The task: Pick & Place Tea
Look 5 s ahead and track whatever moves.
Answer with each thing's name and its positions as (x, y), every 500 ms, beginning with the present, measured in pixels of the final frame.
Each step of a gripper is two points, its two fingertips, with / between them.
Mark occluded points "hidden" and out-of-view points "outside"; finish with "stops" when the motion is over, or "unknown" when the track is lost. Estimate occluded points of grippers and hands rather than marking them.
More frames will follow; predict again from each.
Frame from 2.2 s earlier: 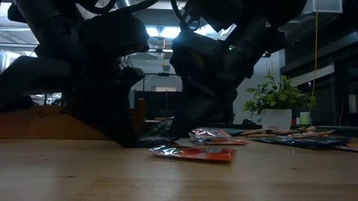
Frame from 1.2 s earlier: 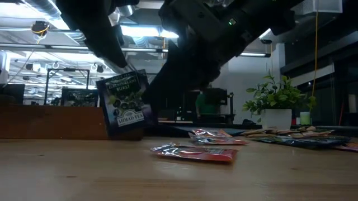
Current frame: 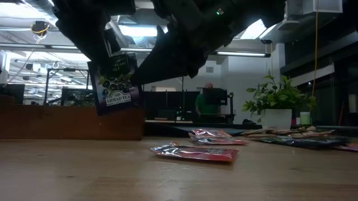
dark blackcurrant tea sachet: (116, 84) (97, 78) (83, 80) (74, 85) (72, 90) (74, 99) (76, 105) stops
robot's left gripper: (110, 73)/(110, 72) (83, 82)/(82, 82) (74, 72)/(74, 72) (76, 75)/(76, 75) (78, 76)/(78, 76) (76, 76)/(76, 76) (78, 76)/(75, 76) (82, 70)/(80, 68) (111, 30)/(110, 30) (91, 111)/(89, 112) (117, 124)/(116, 124)
robot's right gripper: (134, 82)/(134, 82) (138, 91)/(143, 93) (159, 112)/(162, 114) (175, 123)/(177, 124) (175, 123)/(177, 124) (174, 123)/(176, 124) (174, 123)/(176, 124) (186, 97)/(187, 100) (256, 107)/(245, 110) (236, 129)/(235, 129) (218, 158)/(218, 158)

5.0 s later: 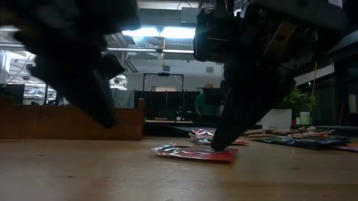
orange peach tea sachet: (195, 152) (173, 151) (172, 152) (172, 144) (171, 143) (166, 142) (161, 140) (151, 137) (144, 126) (125, 79) (113, 59)
robot's left gripper: (117, 124)/(116, 124) (131, 127)/(132, 125) (128, 125)/(127, 123) (131, 124)/(131, 121) (132, 126)/(135, 120) (136, 129)/(147, 118) (128, 135)/(139, 125) (131, 140)/(140, 131) (134, 125)/(134, 124) (113, 64)/(113, 64) (102, 51)/(102, 51)
robot's right gripper: (218, 158)/(218, 158) (193, 146)/(193, 146) (200, 115)/(200, 115) (213, 158)/(213, 158) (214, 162)/(214, 162) (207, 159)/(207, 159) (198, 151)/(198, 151) (187, 161)/(187, 161) (191, 165)/(191, 164) (200, 145)/(199, 149) (206, 134)/(207, 136)

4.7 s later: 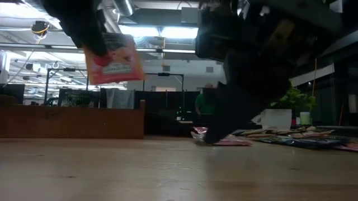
orange peach tea sachet: (112, 59) (113, 59) (119, 83) (119, 98) (120, 101) (117, 111) (115, 118) stops
orange peach tea sachet: (214, 134) (215, 134) (228, 136) stops
robot's left gripper: (102, 54)/(102, 54) (106, 58)/(106, 58) (112, 80)/(112, 80) (112, 98)/(112, 98) (115, 97)/(114, 97) (123, 87)/(120, 87) (122, 76)/(118, 76) (117, 69)/(114, 69) (109, 81)/(103, 82) (107, 91)/(99, 93) (108, 103)/(100, 108)
robot's right gripper: (208, 140)/(207, 144) (204, 135)/(206, 136) (208, 140)/(210, 140) (209, 141)/(211, 140) (207, 139)/(210, 140) (200, 128)/(203, 130) (234, 126)/(234, 125) (220, 120)/(220, 120) (212, 117)/(213, 117) (211, 113)/(212, 113) (210, 112)/(211, 112)

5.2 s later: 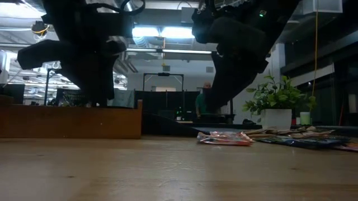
robot's left gripper: (111, 99)/(104, 103) (108, 100)/(101, 104) (109, 100)/(102, 104) (109, 100)/(103, 104) (109, 100)/(102, 104) (109, 105)/(103, 109) (111, 106)/(107, 109) (111, 102)/(110, 103) (115, 100)/(109, 103) (105, 110)/(98, 114) (105, 109)/(102, 111)

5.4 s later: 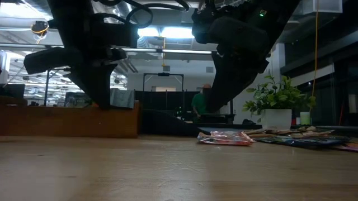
orange peach tea sachet: (111, 118) (115, 109) (119, 105) (121, 108) stops
orange peach tea sachet: (224, 140) (224, 140) (224, 140) (224, 140) (224, 140) (224, 140) (224, 140) (221, 141) (211, 145) (196, 146) (190, 146)
robot's left gripper: (106, 109)/(106, 109) (112, 86)/(112, 86) (118, 92)/(118, 92) (118, 92)/(117, 93) (121, 82)/(118, 85) (101, 50)/(97, 48) (102, 48)/(98, 46) (108, 80)/(106, 78) (126, 112)/(128, 109) (129, 137)/(135, 134) (128, 131)/(122, 136)
robot's right gripper: (210, 112)/(211, 112) (210, 112)/(210, 112) (210, 112)/(210, 112) (209, 112)/(210, 112) (209, 112)/(210, 112) (203, 108)/(204, 108) (217, 126)/(218, 126) (225, 136)/(227, 136) (203, 144)/(204, 144) (191, 139)/(192, 140) (208, 135)/(209, 135)

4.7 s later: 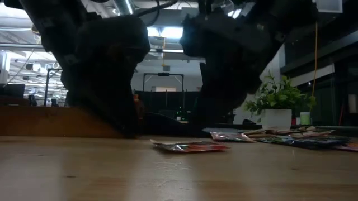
orange peach tea sachet: (190, 146) (190, 146) (188, 146) (180, 143) (178, 140) (148, 132) (112, 112) (94, 87) (92, 76) (93, 73) (102, 80)
robot's left gripper: (132, 134)/(138, 132) (138, 119)/(124, 131) (158, 127)/(140, 147) (163, 131)/(147, 152) (151, 141)/(150, 142) (112, 133)/(112, 133) (87, 109)/(87, 109) (81, 81)/(81, 81) (85, 64)/(85, 64) (87, 61)/(87, 61) (81, 73)/(78, 77)
robot's right gripper: (190, 132)/(191, 132) (210, 136)/(211, 136) (208, 144)/(208, 144) (196, 148)/(197, 148) (196, 148)/(197, 148) (187, 146)/(191, 147) (159, 122)/(165, 129) (133, 88)/(140, 103) (115, 61)/(122, 80) (119, 77)/(123, 84) (130, 93)/(131, 95)

